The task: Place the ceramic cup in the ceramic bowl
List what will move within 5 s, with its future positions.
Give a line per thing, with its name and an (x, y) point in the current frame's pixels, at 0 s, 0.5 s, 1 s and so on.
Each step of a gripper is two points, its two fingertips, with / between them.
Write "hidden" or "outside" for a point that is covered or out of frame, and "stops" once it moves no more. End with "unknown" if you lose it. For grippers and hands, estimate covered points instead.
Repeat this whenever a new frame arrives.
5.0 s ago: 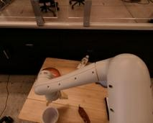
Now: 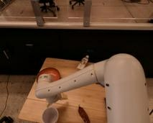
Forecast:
robot's right gripper: (65, 100)/(49, 109) (65, 99)/(49, 108) (66, 99)/(49, 108) (65, 97)/(50, 107) (66, 96)/(50, 106) (65, 95)/(50, 105) (65, 93)/(51, 105) (65, 92)/(51, 104) (65, 91)/(52, 104) (65, 90)/(52, 104) (65, 89)/(52, 103)

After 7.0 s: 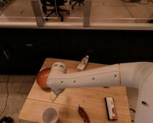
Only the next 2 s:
robot's right gripper: (66, 87)/(54, 102) (65, 87)/(53, 101) (64, 90)/(52, 105) (59, 94)/(49, 112) (56, 98)/(47, 117)

